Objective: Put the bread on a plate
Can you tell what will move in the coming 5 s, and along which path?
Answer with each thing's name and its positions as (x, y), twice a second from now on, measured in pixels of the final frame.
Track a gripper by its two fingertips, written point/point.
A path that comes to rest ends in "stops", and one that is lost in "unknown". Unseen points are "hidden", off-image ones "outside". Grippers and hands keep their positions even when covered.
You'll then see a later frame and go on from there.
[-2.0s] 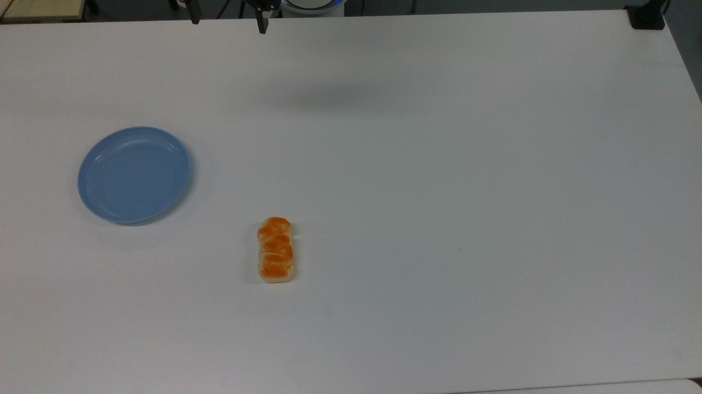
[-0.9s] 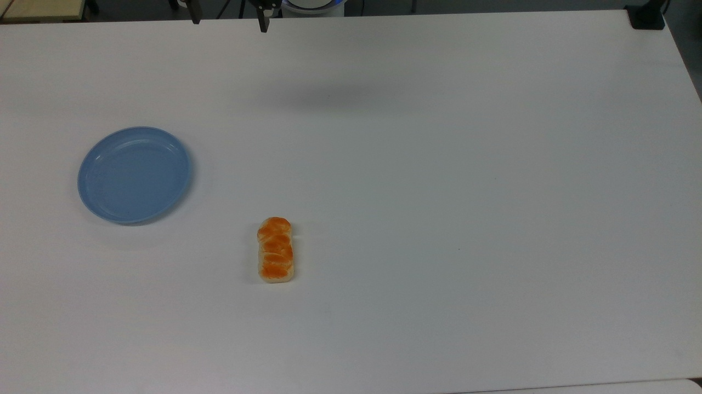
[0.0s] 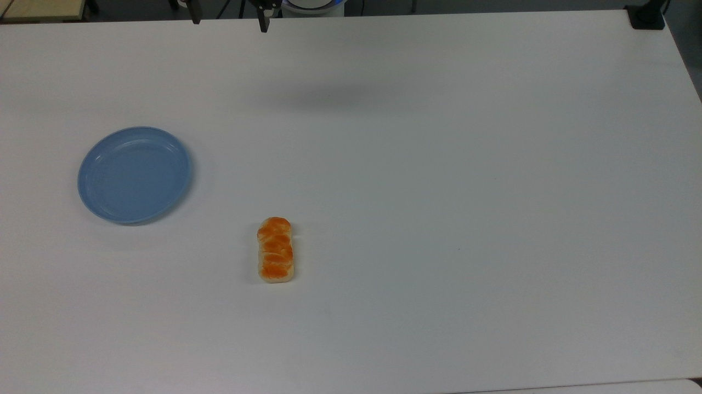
golden bread roll: (276, 250) (276, 250) (276, 250) (276, 250) (276, 250) (276, 250) (276, 250) (276, 250) (276, 250) (274, 250) (247, 234)
gripper: (200, 22)/(261, 29) (198, 22)/(259, 29) (205, 35)/(265, 42) (217, 113)/(274, 119) (226, 169)/(279, 174) (230, 197)/(282, 199) (242, 221)/(293, 222) (253, 229)/(302, 231) (251, 230)/(300, 232) (263, 240)/(290, 243) (253, 228)/(273, 231)

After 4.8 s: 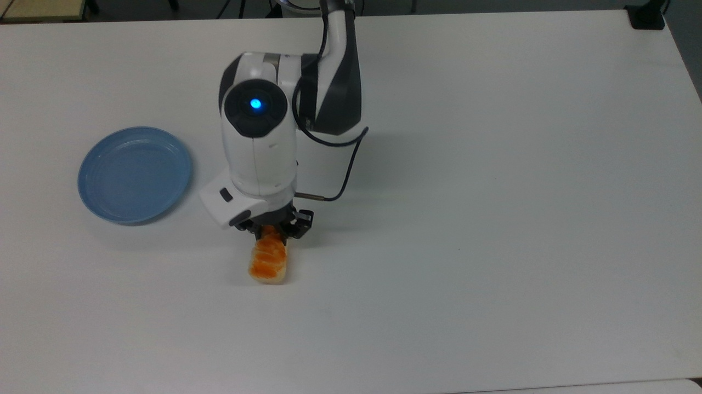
golden bread roll: (270, 251) (200, 199) (141, 160) (121, 151) (133, 164) (141, 175) stops
gripper: (261, 238)/(283, 242) (227, 192)/(247, 197) (119, 134)/(140, 141) (121, 130)/(139, 138) (135, 156)/(152, 164) (140, 164)/(159, 172) (116, 150)/(158, 169) (121, 72)/(169, 92) (174, 26)/(232, 41) (198, 42)/(259, 50) (191, 50)/(253, 56)

